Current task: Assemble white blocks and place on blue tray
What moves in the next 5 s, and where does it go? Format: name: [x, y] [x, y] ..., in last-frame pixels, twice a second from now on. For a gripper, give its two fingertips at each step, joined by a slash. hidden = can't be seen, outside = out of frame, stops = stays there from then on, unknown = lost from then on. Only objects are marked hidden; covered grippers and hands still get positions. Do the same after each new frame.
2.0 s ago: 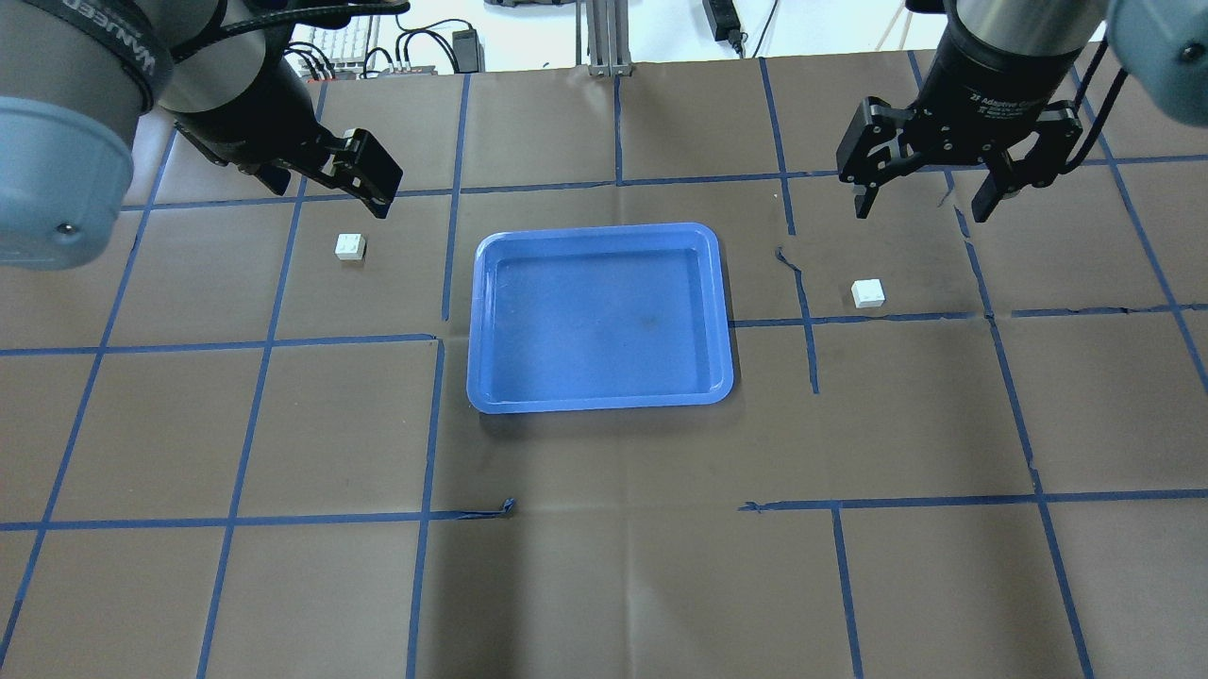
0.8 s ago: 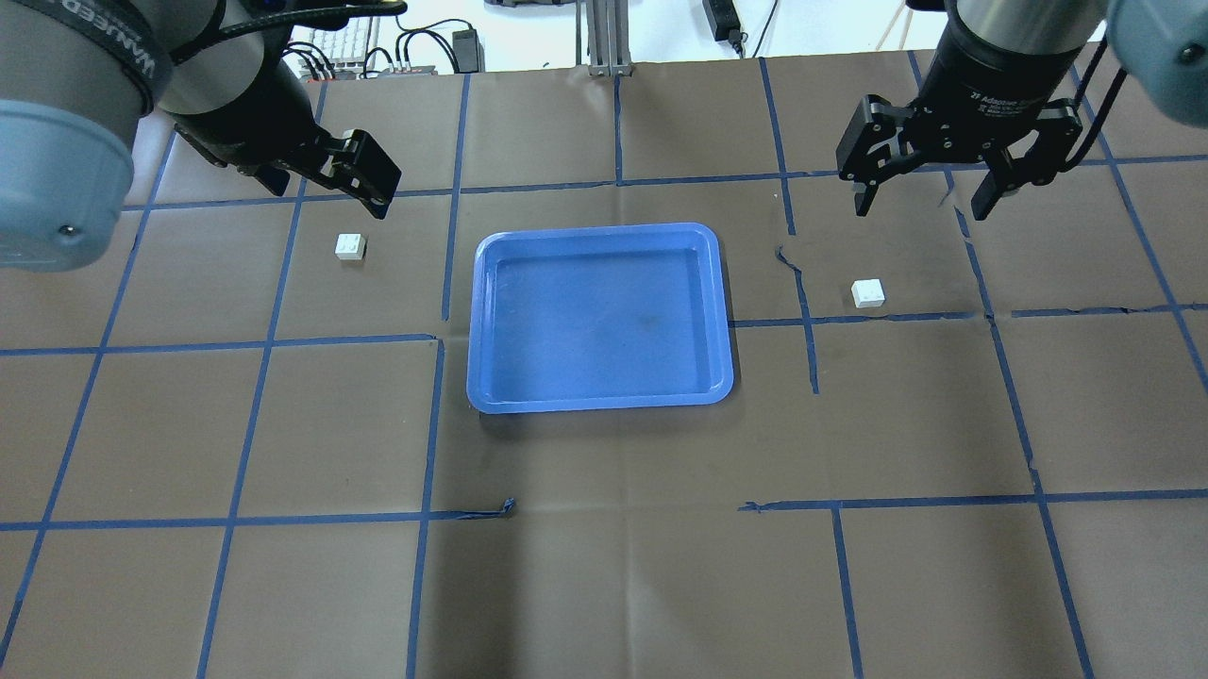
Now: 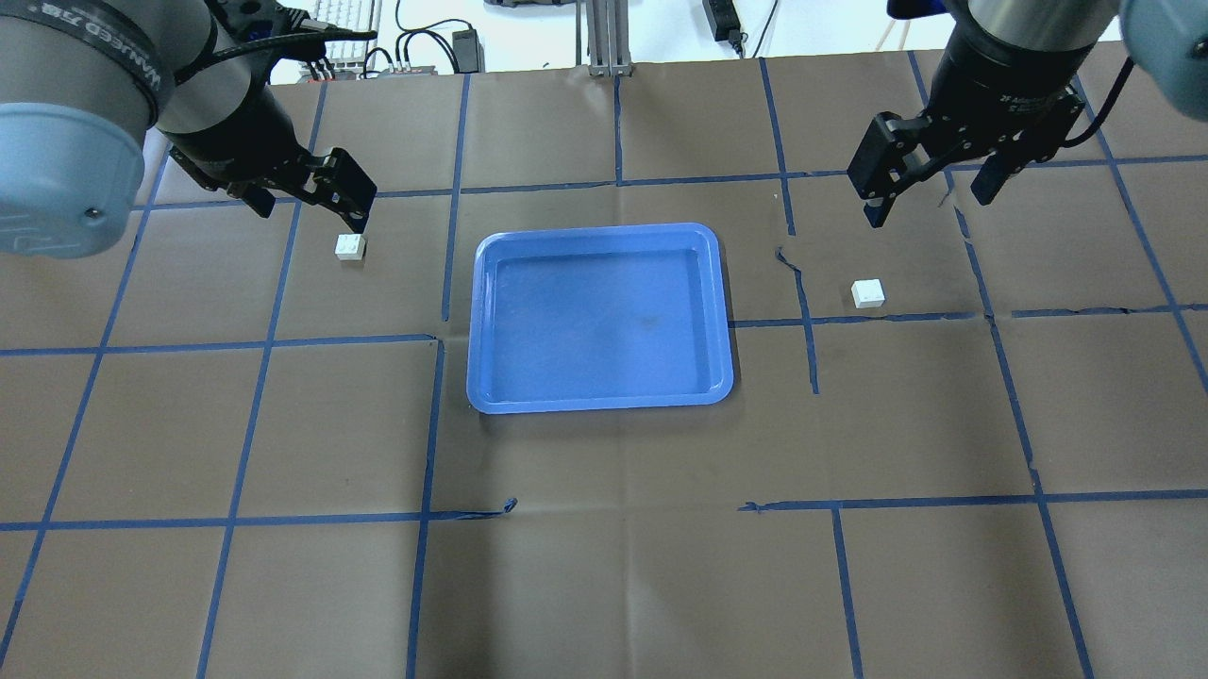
white block: [349, 247] [349, 247] [349, 247] [349, 247] [349, 247] [379, 241] [409, 236] [474, 240] [550, 283] [579, 313] [584, 324]
robot's left gripper: [274, 210]/[359, 224] [251, 214]/[320, 225] [292, 239]/[352, 240] [313, 253]/[370, 253] [321, 248]/[372, 249] [340, 245]/[363, 246] [353, 234]/[376, 237] [470, 235]/[489, 249] [556, 273]/[565, 294] [585, 303]/[588, 325] [588, 312]/[588, 334]
robot's right gripper: [875, 219]/[973, 199] [900, 233]/[954, 171] [946, 214]/[947, 137] [1009, 186]/[981, 115] [975, 207]/[951, 141] [927, 249]/[911, 186] [895, 296]/[882, 234] [898, 313]/[885, 254] [892, 317]/[880, 258] [880, 321]/[866, 264] [874, 309]/[863, 272]

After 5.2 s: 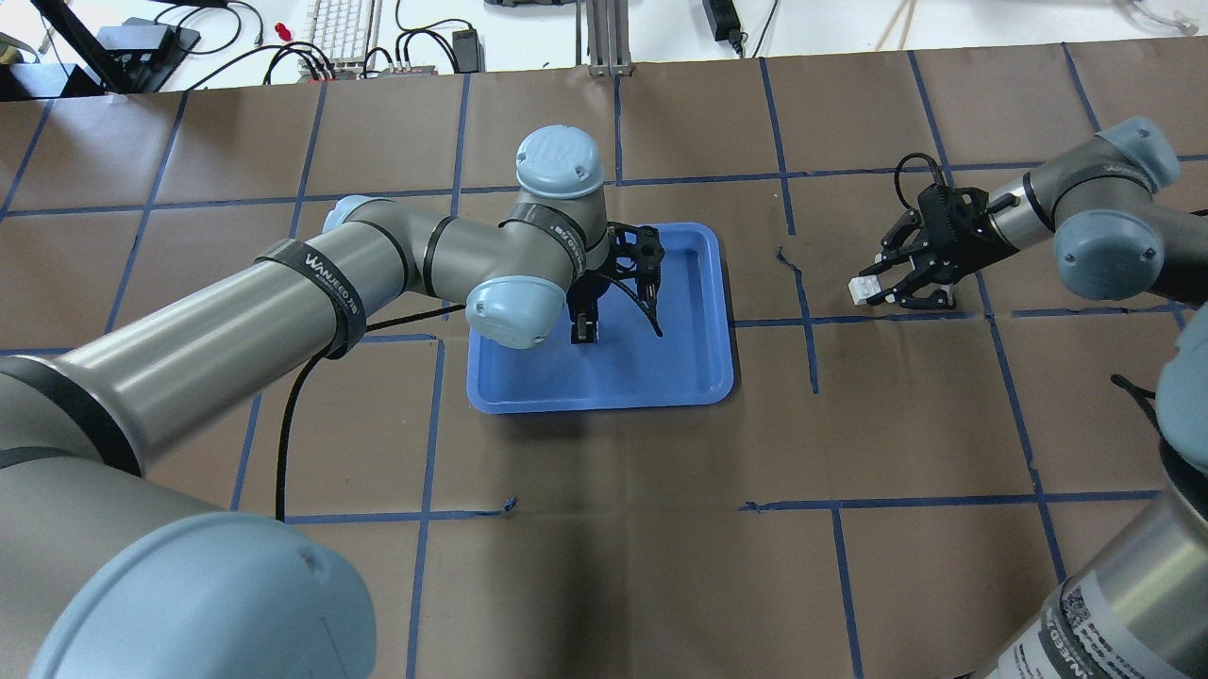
white block: [864, 289] [868, 279] [860, 253] [797, 255] [700, 258] [636, 281] [629, 294] [623, 306] [615, 315] stops
robot's left gripper: [588, 315]/[588, 338] [588, 290]/[588, 340] [532, 250]/[536, 314] [425, 227]/[455, 293] [354, 223]/[422, 272] [294, 229]/[382, 255] stops
robot's right gripper: [871, 302]/[864, 276] [875, 290]/[869, 267] [885, 258]/[880, 234] [803, 268]/[798, 243] [702, 271]/[702, 246] [638, 291]/[640, 267] [628, 306]/[630, 283] [624, 318]/[626, 295] [616, 326]/[618, 303] stops

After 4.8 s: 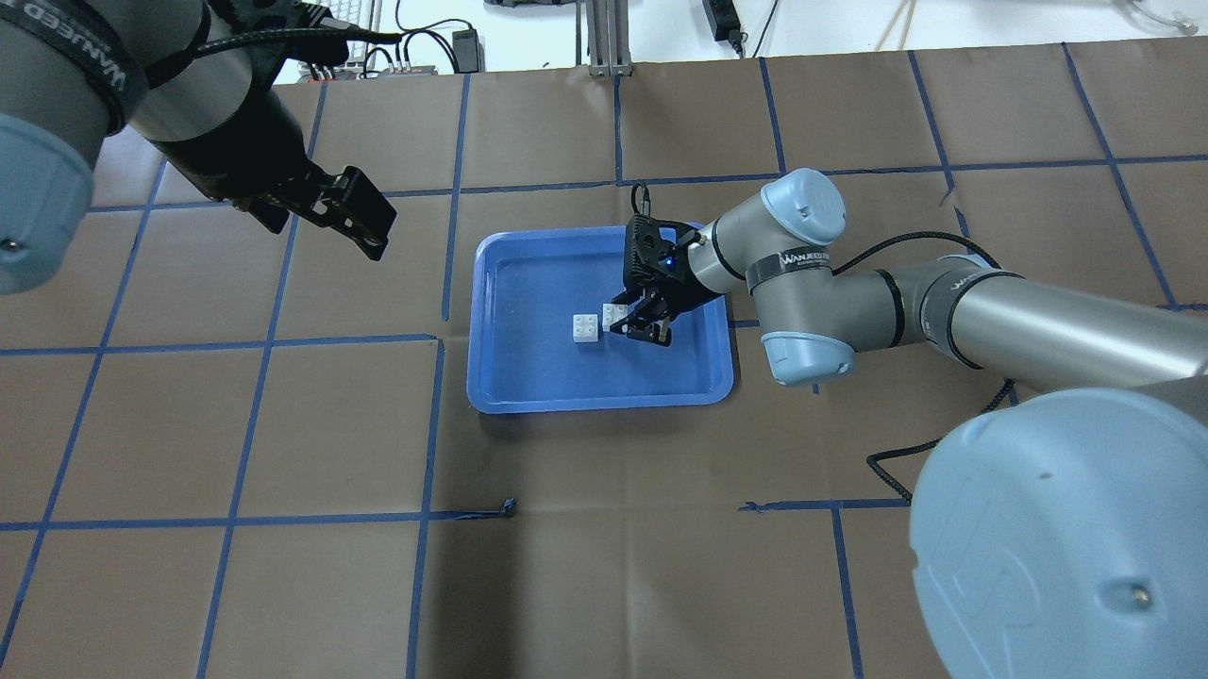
robot's right gripper: [616, 328]/[617, 305] [615, 332]/[616, 309] [612, 334]/[613, 311] [610, 336]/[611, 313] [608, 336]/[609, 314] [608, 337]/[609, 314] [607, 337]/[608, 314] [607, 337]/[608, 314] [607, 339]/[608, 312] [610, 334]/[617, 289] [640, 309]/[668, 256]

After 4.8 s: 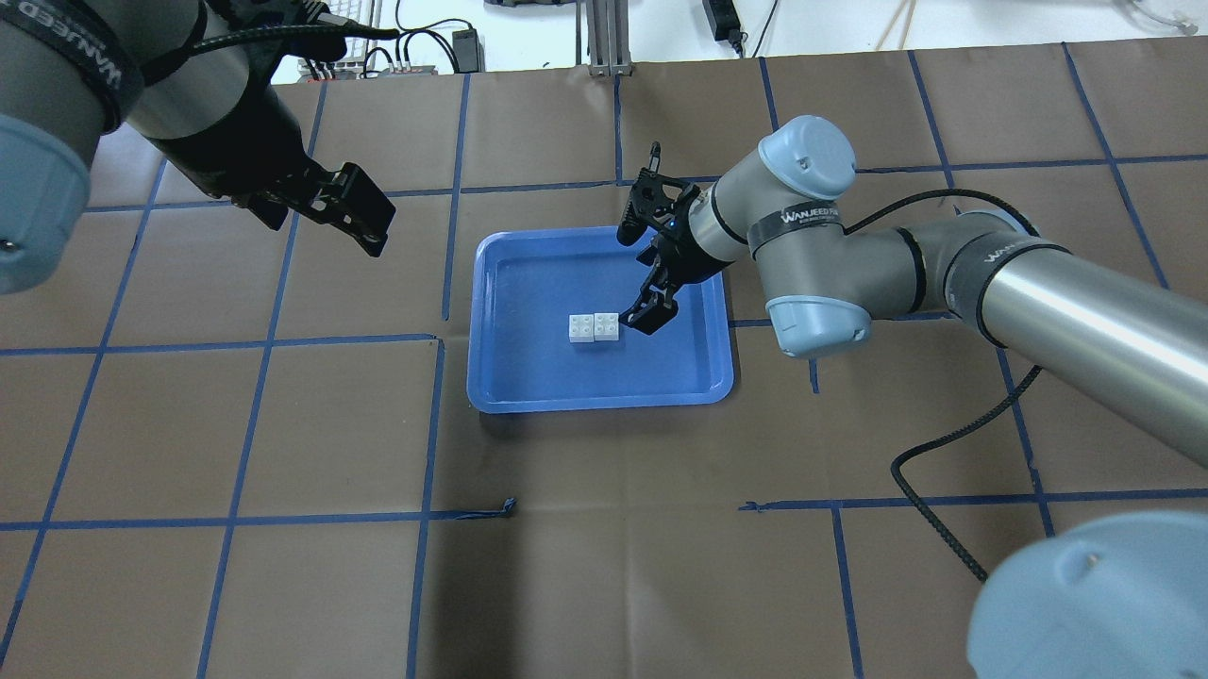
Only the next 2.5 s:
robot's right gripper: [627, 319]/[646, 264] [673, 283]/[722, 240] [775, 221]/[862, 196] [863, 211]/[971, 200] [857, 230]/[967, 227] [850, 229]/[958, 228]

